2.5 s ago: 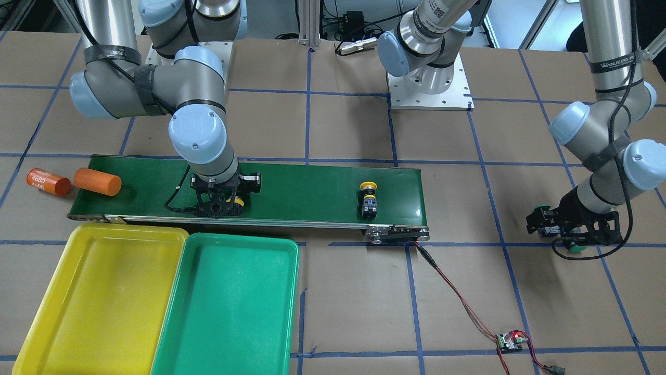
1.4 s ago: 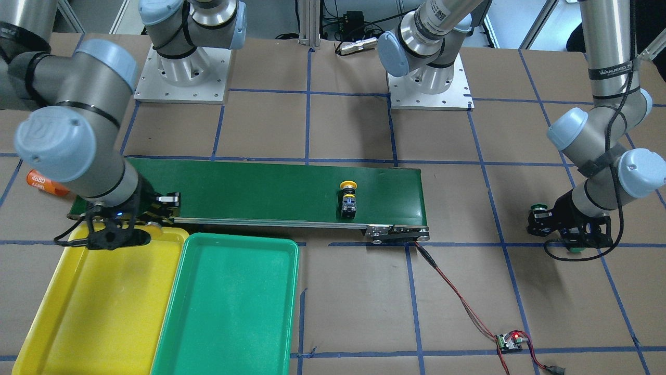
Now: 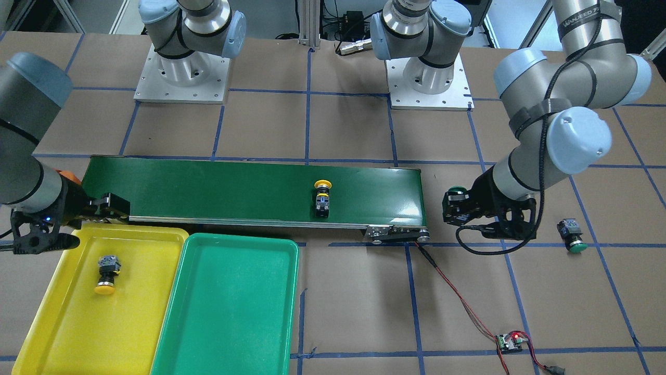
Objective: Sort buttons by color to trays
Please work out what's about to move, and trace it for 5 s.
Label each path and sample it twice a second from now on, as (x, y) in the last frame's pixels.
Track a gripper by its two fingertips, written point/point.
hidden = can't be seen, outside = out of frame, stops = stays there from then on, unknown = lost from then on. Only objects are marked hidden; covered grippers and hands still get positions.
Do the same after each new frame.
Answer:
yellow push button: (323, 197) (313, 197) (303, 197) (294, 196) (285, 196) (276, 196) (267, 196) (258, 195) (249, 195) (240, 195) (233, 194)
green push button: (457, 203) (431, 203) (406, 203) (398, 203) (390, 203) (382, 202) (374, 202) (365, 202) (356, 202) (348, 201) (340, 201)
green push button: (571, 235) (571, 235) (571, 235) (571, 235) (571, 235) (571, 235) (571, 235) (571, 235) (571, 235) (567, 222) (513, 210)
robot's left gripper: (464, 217)/(448, 217) (423, 210)/(406, 210) (418, 214)/(400, 214) (435, 205)/(400, 206) (515, 202)/(476, 207) (572, 214)/(536, 217) (591, 224)/(557, 226) (588, 231)/(556, 232) (580, 232)/(563, 233) (577, 221)/(560, 221) (523, 208)/(506, 207)
robot's right gripper: (127, 221)/(82, 227) (144, 176)/(101, 181) (150, 178)/(108, 184) (158, 178)/(117, 187) (161, 180)/(120, 185) (169, 182)/(130, 186) (171, 183)/(132, 186) (173, 183)/(134, 186) (173, 184)/(135, 187) (174, 185)/(136, 186) (183, 188)/(145, 189)

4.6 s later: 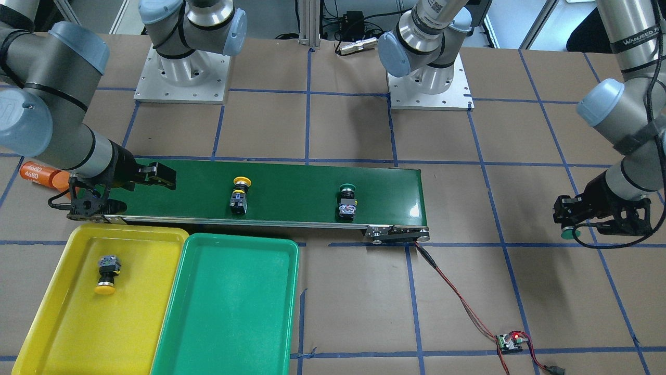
yellow push button: (239, 195) (232, 194) (223, 194) (214, 194) (205, 194) (195, 194) (186, 193) (177, 193) (162, 201) (142, 217) (127, 240)
green push button: (347, 201) (339, 201) (331, 201) (322, 200) (313, 200) (303, 200) (295, 200) (285, 200) (276, 200) (267, 199) (257, 199)
green push button: (566, 221) (506, 209) (467, 204) (431, 200) (416, 203) (412, 207) (409, 208) (404, 210) (399, 211) (395, 211) (390, 211)
robot's left gripper: (573, 220)/(556, 219) (514, 206)/(496, 205) (446, 197)/(428, 196) (432, 195)/(416, 194) (427, 200)/(411, 198) (422, 205)/(405, 204) (425, 199)/(389, 196) (450, 183)/(406, 179) (487, 138)/(439, 138) (485, 117)/(437, 118) (483, 117)/(436, 118)
robot's right gripper: (175, 185)/(136, 187) (185, 189)/(146, 190) (189, 191)/(151, 192) (191, 191)/(153, 192) (197, 192)/(161, 193) (198, 192)/(162, 193) (193, 193)/(156, 193) (192, 193)/(156, 192) (184, 193)/(162, 193) (160, 198)/(145, 199) (132, 252)/(116, 252)

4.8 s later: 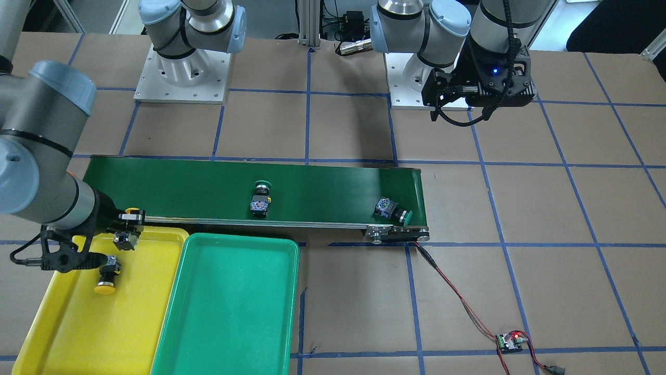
yellow push button: (128, 228) (126, 264) (125, 288) stops
green push button: (260, 199) (251, 198) (241, 198) (232, 197) (223, 197) (214, 197) (205, 196) (197, 196) (188, 196) (180, 196) (162, 207)
green push button: (392, 211) (384, 211) (375, 210) (365, 210) (356, 209) (347, 209) (339, 209) (330, 208) (321, 208) (312, 207) (304, 207)
robot's right gripper: (139, 231)/(124, 232) (127, 277)/(111, 278) (129, 276)/(91, 277) (142, 230)/(98, 232) (169, 200)/(129, 201) (195, 193)/(158, 193) (198, 191)/(162, 191) (199, 189)/(163, 189) (202, 191)/(167, 190) (194, 194)/(176, 194) (177, 203)/(160, 203)

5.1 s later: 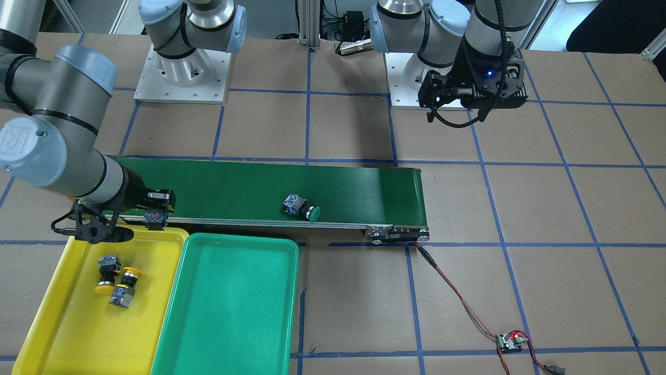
green push button: (158, 209) (187, 252) (214, 293) stops
green push button: (302, 207) (293, 207) (284, 206) (275, 206) (266, 206) (257, 205) (248, 205) (240, 205) (231, 204) (222, 204) (212, 204)
robot's right gripper: (174, 210)/(156, 209) (204, 266)/(186, 265) (225, 284)/(203, 283) (183, 256)/(141, 257) (142, 211)/(100, 215) (161, 192)/(124, 194) (175, 188)/(140, 191) (187, 184)/(151, 193) (177, 178)/(141, 198) (166, 175)/(135, 204) (165, 180)/(138, 212)

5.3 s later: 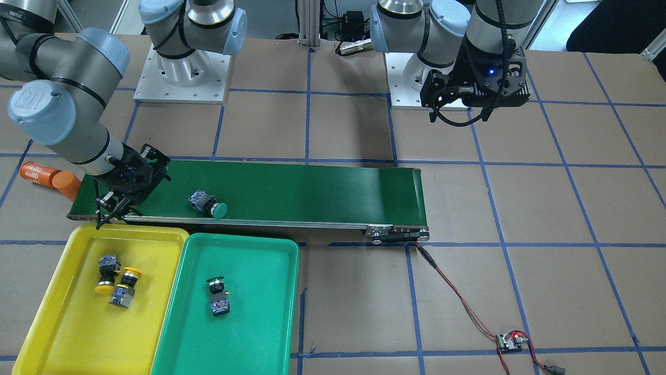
green push button: (207, 204) (198, 203) (189, 203) (181, 203) (174, 207) (179, 235) (183, 264) (199, 278) (223, 285) (242, 291) (242, 291)
robot's left gripper: (482, 118)/(435, 119) (482, 118)/(435, 119) (481, 119)/(435, 120) (481, 119)/(435, 120) (482, 117)/(435, 118) (483, 116)/(436, 117) (484, 113)/(436, 114) (483, 112)/(435, 113) (482, 111)/(435, 111) (474, 109)/(427, 108) (466, 110)/(420, 107)
robot's right gripper: (168, 180)/(142, 212) (177, 181)/(151, 211) (182, 182)/(157, 213) (181, 186)/(159, 213) (176, 195)/(165, 208) (162, 203)/(148, 216) (173, 240)/(155, 252) (223, 275)/(203, 282) (257, 273)/(225, 277) (240, 273)/(195, 280) (205, 188)/(155, 197)

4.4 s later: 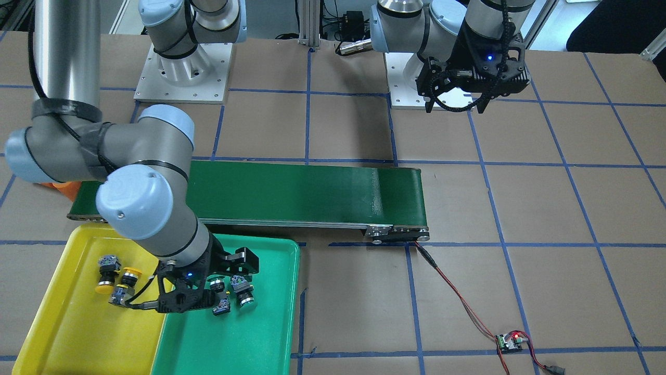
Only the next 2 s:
robot's right gripper: (248, 274)/(204, 281) (207, 201)/(158, 210) (185, 141)/(129, 149) (180, 142)/(122, 151) (170, 148)/(113, 152)

